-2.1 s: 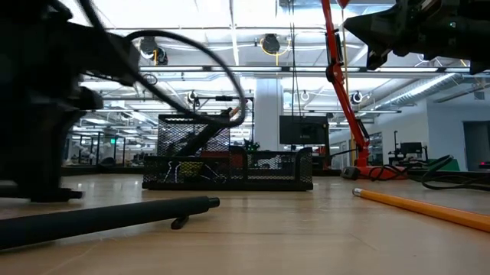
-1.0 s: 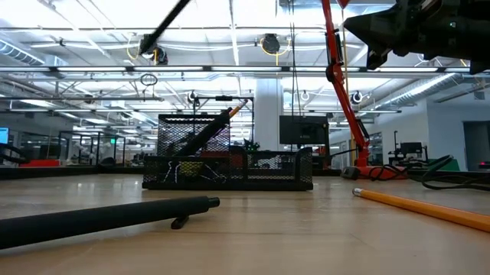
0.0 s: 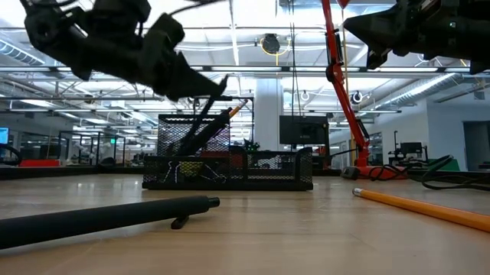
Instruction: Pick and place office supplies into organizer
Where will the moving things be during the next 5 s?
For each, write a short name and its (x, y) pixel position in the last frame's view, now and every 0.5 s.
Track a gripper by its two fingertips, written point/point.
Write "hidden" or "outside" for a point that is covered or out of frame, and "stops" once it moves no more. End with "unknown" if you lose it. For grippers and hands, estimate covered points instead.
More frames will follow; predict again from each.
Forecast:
black pen: (204, 113) (204, 134) (204, 135) (203, 135) (203, 135) (203, 135) (203, 135) (203, 135) (203, 135) (203, 135) hidden
black pen: (100, 218) (100, 218) (100, 218) (100, 218) (100, 218) (100, 218) (120, 213) (156, 203) (167, 202) (176, 201) (175, 201)
robot's left gripper: (222, 92)/(222, 91) (223, 118)/(223, 117) (222, 119)/(223, 116) (222, 95)/(223, 89) (188, 48)/(186, 45) (204, 30)/(203, 29) (186, 213)/(185, 213) (150, 247)/(149, 247) (160, 164)/(156, 164) (183, 151)/(151, 157) (191, 222)/(138, 247)

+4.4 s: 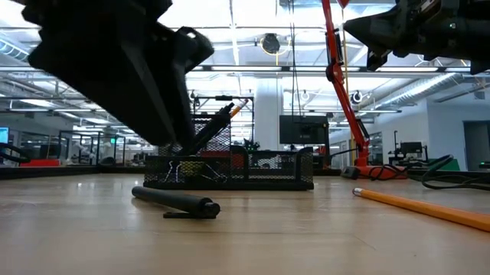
black pen: (176, 201) (175, 201) (175, 201) (172, 201) (231, 60) (220, 18) (209, 73) (207, 114) (207, 128) (202, 133) (200, 137)
robot's left gripper: (185, 146)/(163, 149) (195, 206)/(140, 229) (165, 246)/(146, 254) (190, 216)/(178, 220) (256, 62)/(252, 61) (241, 2)/outside (219, 64)/(219, 64) (221, 112)/(221, 112) (223, 116)/(224, 114) (220, 113)/(224, 112) (249, 68)/(252, 68)

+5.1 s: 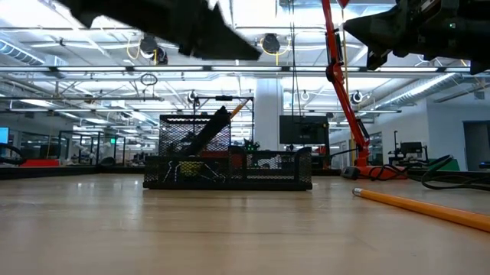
yellow pencil: (429, 209) (426, 210) (423, 210) (420, 210) (406, 213) (365, 219) (335, 220) (335, 220) (316, 230) (299, 244) (295, 250)
robot's left gripper: (261, 58)/(263, 57) (385, 87)/(385, 87) (403, 162)/(404, 162) (366, 216)/(367, 216) (333, 247)/(333, 247) (230, 248)/(229, 248) (233, 171)/(230, 171) (231, 186)/(214, 192) (212, 205)/(186, 219) (220, 171)/(184, 160) (159, 225)/(88, 242)

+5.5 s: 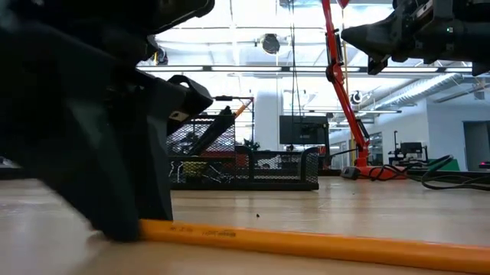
yellow pencil: (314, 245) (315, 239) (120, 205) (59, 194) (52, 193) (72, 190) (77, 189) stops
robot's left gripper: outside outside (0, 227)/outside outside (10, 186)/(9, 186) (127, 89)/(127, 89) (156, 90)/(155, 90) (103, 104)/(103, 104) (86, 39)/(86, 39) (68, 7)/(68, 6) (68, 8)/(67, 6)
robot's right gripper: (341, 35)/(341, 35) (341, 35)/(341, 35) (341, 34)/(341, 34) (341, 34)/(341, 34) (341, 34)/(341, 34) (341, 34)/(341, 35) (341, 37)/(341, 37) (345, 31)/(344, 32) (300, 37)/(300, 37) (215, 46)/(214, 48) (112, 75)/(123, 86)

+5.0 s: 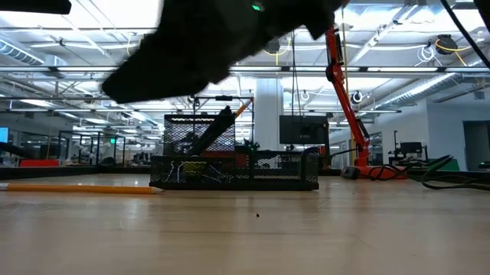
yellow pencil: (77, 189) (77, 189) (76, 189) (73, 190) (57, 196) (57, 196) (57, 196) (56, 196) (38, 199) stops
robot's left gripper: (68, 8)/(67, 6) (67, 7)/(66, 5) (67, 7)/(66, 5) (67, 7)/(66, 6) (65, 11)/(63, 10) (64, 13)/(62, 12) (67, 18)/(65, 16) (73, 22)/(72, 21) (73, 23)/(71, 22) (83, 65)/(82, 63) (111, 80)/(108, 77)
robot's right gripper: (112, 75)/(123, 86) (102, 136)/(116, 140) (127, 169)/(139, 164) (125, 177)/(133, 176) (83, 133)/(85, 142) (123, 170)/(128, 167) (94, 150)/(94, 150) (119, 162)/(119, 162) (64, 179)/(64, 179) (110, 108)/(110, 108) (230, 13)/(230, 13)

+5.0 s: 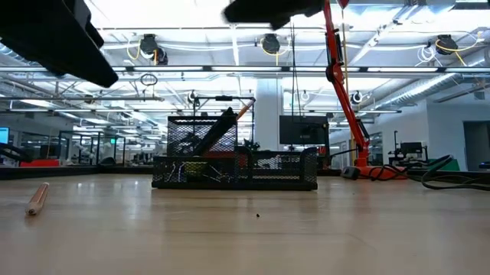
yellow pencil: (38, 199) (38, 199) (23, 197) (17, 192) (18, 190) (22, 189) stops
robot's left gripper: (111, 80)/(108, 77) (75, 190)/(71, 191) outside outside outside outside outside (89, 168)/(89, 168) (78, 123)/(78, 123) (61, 149)/(69, 154) (64, 164)/(81, 174)
robot's right gripper: (230, 13)/(230, 13) outside outside outside outside outside outside outside outside stops

